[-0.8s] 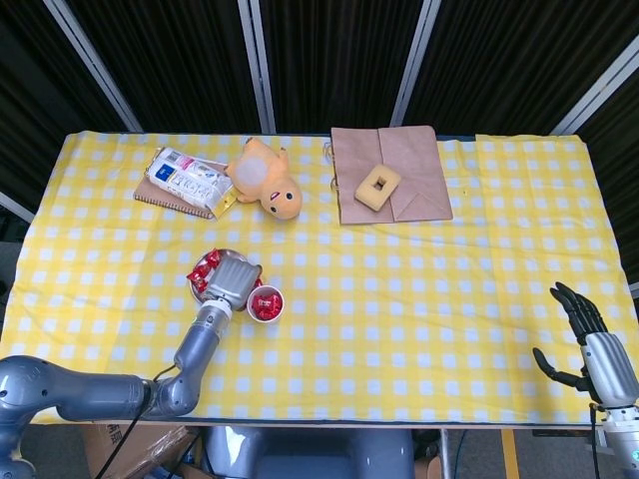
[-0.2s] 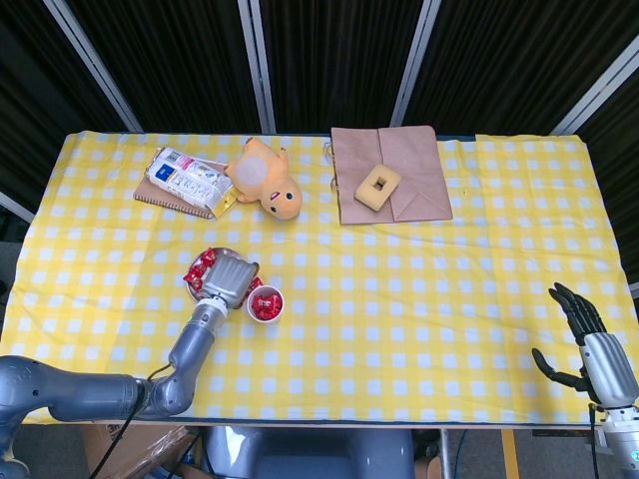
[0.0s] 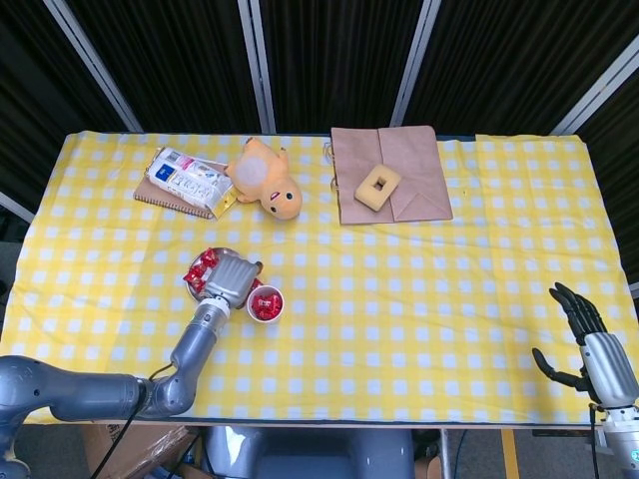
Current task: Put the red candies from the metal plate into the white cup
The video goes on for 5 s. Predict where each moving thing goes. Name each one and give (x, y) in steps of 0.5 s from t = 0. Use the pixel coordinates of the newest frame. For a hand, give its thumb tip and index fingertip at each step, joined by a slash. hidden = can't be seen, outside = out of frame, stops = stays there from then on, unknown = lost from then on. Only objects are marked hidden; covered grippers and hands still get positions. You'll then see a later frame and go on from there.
red wrapped candy: (253, 285) (258, 284) (261, 282) (262, 282) (260, 284) (257, 285) (256, 283) (255, 277) (262, 277) (271, 297) (272, 308)
left robot hand: (247, 291)/(259, 271) (251, 291)/(262, 275) (255, 290)/(265, 275) (256, 288)/(266, 274) (254, 289)/(264, 277) (253, 289)/(261, 277) (251, 288)/(259, 275) (250, 282)/(257, 267) (256, 283)/(264, 264) (263, 304)/(274, 285) (261, 315)/(275, 295)

